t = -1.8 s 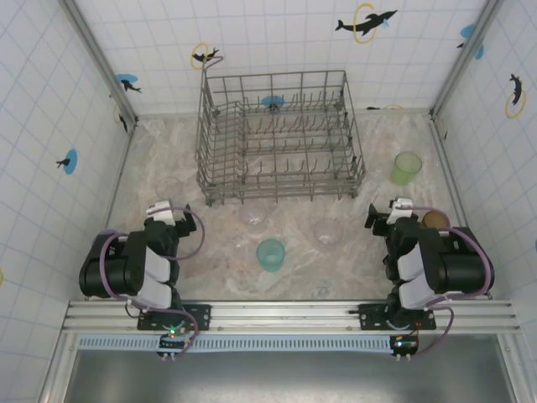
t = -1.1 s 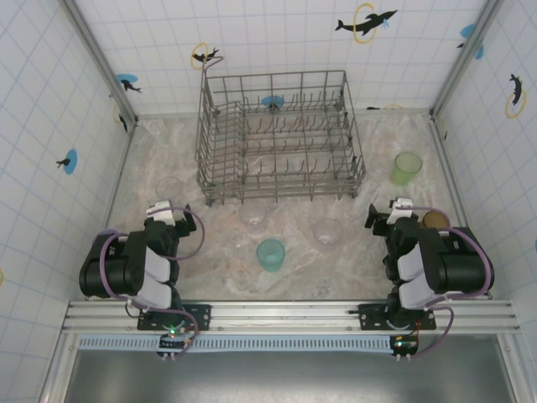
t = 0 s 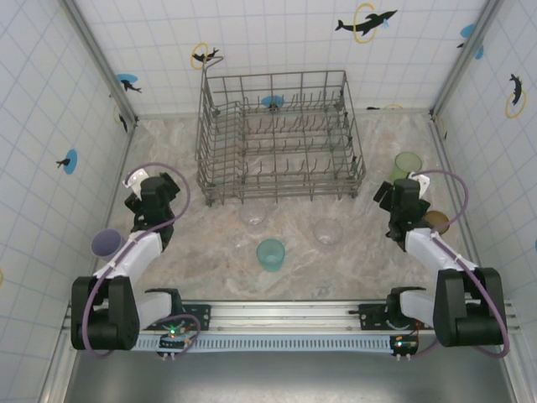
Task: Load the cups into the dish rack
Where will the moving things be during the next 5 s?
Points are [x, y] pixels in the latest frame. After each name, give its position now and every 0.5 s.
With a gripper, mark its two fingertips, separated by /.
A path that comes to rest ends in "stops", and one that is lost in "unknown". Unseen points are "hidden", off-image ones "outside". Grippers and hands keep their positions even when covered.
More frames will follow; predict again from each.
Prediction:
teal plastic cup: [271, 254] [271, 254] [271, 254] [271, 254] [271, 254] [271, 254] [272, 255] [276, 252] [289, 238] [310, 217] [331, 196]
robot's left gripper: [135, 193]/[160, 175] [148, 192]/[173, 175] [166, 198]/[191, 184] [194, 207]/[218, 196] [229, 228]/[255, 225] [242, 240]/[269, 242] [255, 247]/[270, 250] [264, 251]/[265, 251] [277, 235]/[278, 235] [297, 220]/[298, 220] [317, 195]/[318, 195]
robot's right gripper: [386, 185]/[414, 199] [376, 191]/[405, 201] [366, 194]/[396, 202] [364, 195]/[394, 203] [362, 196]/[392, 204] [362, 195]/[393, 202] [363, 194]/[394, 201] [365, 197]/[396, 205] [365, 197]/[396, 205] [365, 197]/[395, 205] [368, 189]/[397, 198]

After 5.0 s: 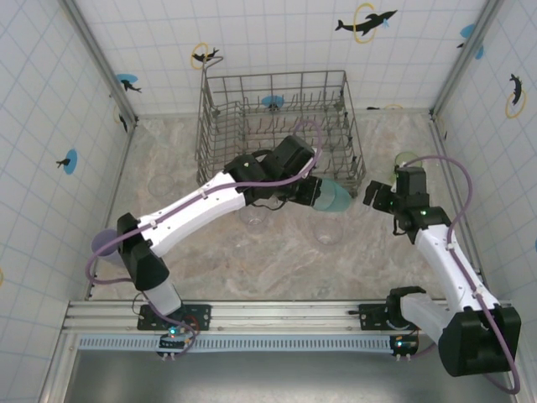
teal plastic cup: [331, 196] [313, 175] [295, 154] [276, 133] [275, 128] [277, 130] [277, 131] [275, 130] [277, 124] [279, 113] [276, 108]
robot's left gripper: [317, 194]/[319, 195] [304, 161]/[306, 161] [272, 147]/[273, 147] [265, 135]/[265, 135] [266, 130]/[266, 130] [268, 133]/[269, 133] [268, 135]/[269, 134] [267, 135]/[269, 134] [259, 142]/[270, 138] [245, 129]/[266, 126] [226, 122]/[253, 124]
robot's right gripper: [368, 189]/[397, 198] [371, 169]/[401, 179] [350, 145]/[373, 156] [311, 138]/[325, 150] [295, 124]/[303, 139] [284, 116]/[289, 133] [279, 114]/[281, 128] [280, 111]/[281, 125] [286, 108]/[288, 121] [287, 90]/[293, 102] [280, 86]/[293, 94]

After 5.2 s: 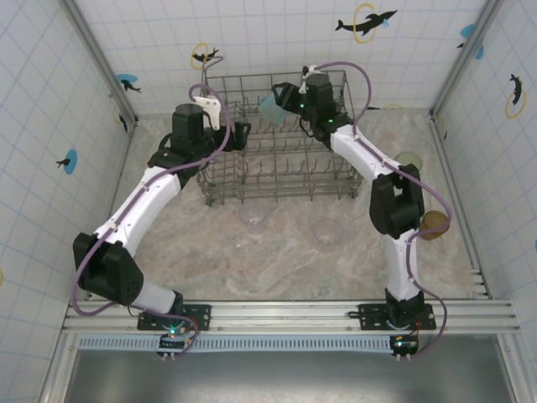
teal plastic cup: [274, 107] [272, 114] [268, 115] [265, 116] [262, 117] [261, 122] [260, 129] stops
robot's left gripper: [222, 124]/[250, 127] [225, 137]/[252, 141] stops
robot's right gripper: [275, 87]/[290, 93] [267, 98]/[284, 99] [258, 101]/[275, 100] [257, 103]/[274, 100] [254, 109]/[271, 106] [253, 109]/[270, 105] [255, 118]/[273, 114] [254, 116]/[278, 113] [257, 106]/[284, 104] [257, 107]/[282, 110] [256, 117]/[278, 121]

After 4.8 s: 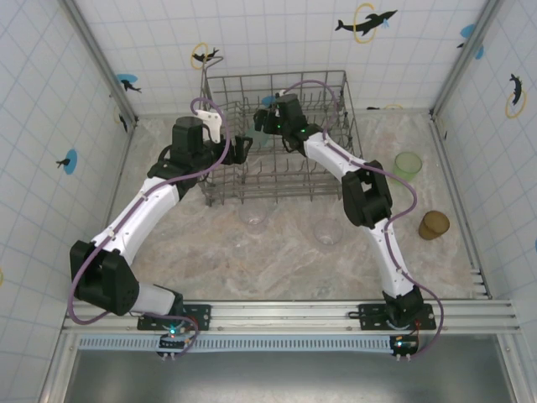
teal plastic cup: [259, 133] [260, 133] [260, 134] [259, 130] [256, 112] [260, 106] [264, 107] [267, 110] [267, 115] [268, 120] [268, 122]
robot's right gripper: [256, 116]/[279, 120] [255, 120]/[274, 124] [256, 120]/[271, 123] [256, 116]/[272, 118] [250, 98]/[267, 97] [252, 98]/[271, 94] [262, 97]/[280, 93] [261, 104]/[278, 101] [261, 108]/[279, 105] [261, 114]/[278, 112] [256, 113]/[282, 111]

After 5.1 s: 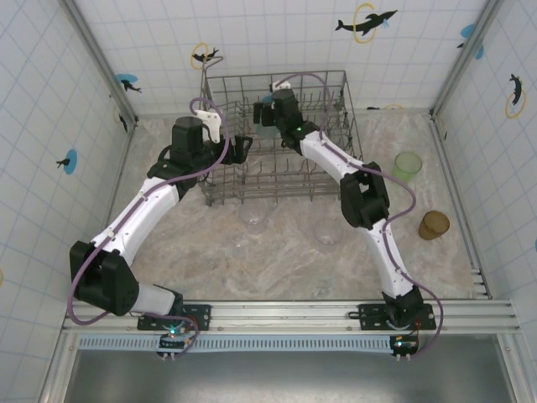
clear plastic cup: hidden [377, 196] [377, 196] [377, 196] [377, 196] [377, 196] [377, 196] [377, 193] [377, 189] [377, 181] [377, 165]
robot's right gripper: [256, 105]/[283, 103] [272, 68]/[304, 67] [340, 88]/[374, 94] [377, 136]/[407, 148] [382, 151]/[403, 165] [385, 169]/[400, 183] [379, 170]/[392, 182] [378, 165]/[388, 176] [380, 161]/[387, 171] [378, 168]/[379, 170] [376, 166]/[376, 166]

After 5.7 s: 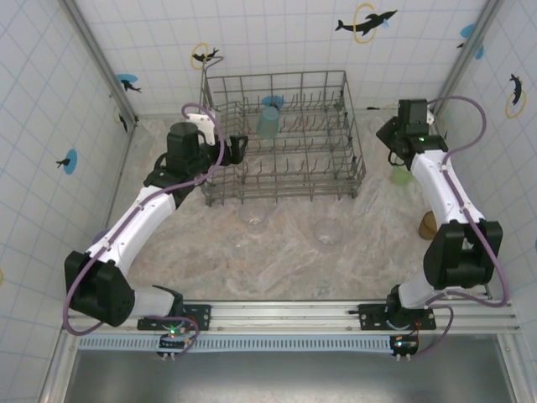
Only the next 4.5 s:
clear plastic cup: [378, 143] [346, 120] [306, 125] [290, 126] [279, 125] [271, 123] [268, 123] [267, 121] [263, 122] [252, 127]
robot's left gripper: [219, 137]/[246, 139] [227, 136]/[250, 132] [243, 132]/[260, 122] [257, 130]/[268, 116] [266, 126]/[273, 111] [270, 128]/[274, 116] [269, 126]/[270, 116] [267, 126]/[273, 119] [252, 113]/[266, 109] [248, 122]/[264, 120]
robot's right gripper: [390, 133]/[390, 134] [363, 118]/[363, 118] [312, 130]/[313, 130] [298, 128]/[298, 128] [285, 132]/[285, 132] [278, 127]/[278, 128] [276, 126]/[276, 126] [275, 130]/[281, 134] [288, 147]/[304, 150] [305, 157]/[324, 160]

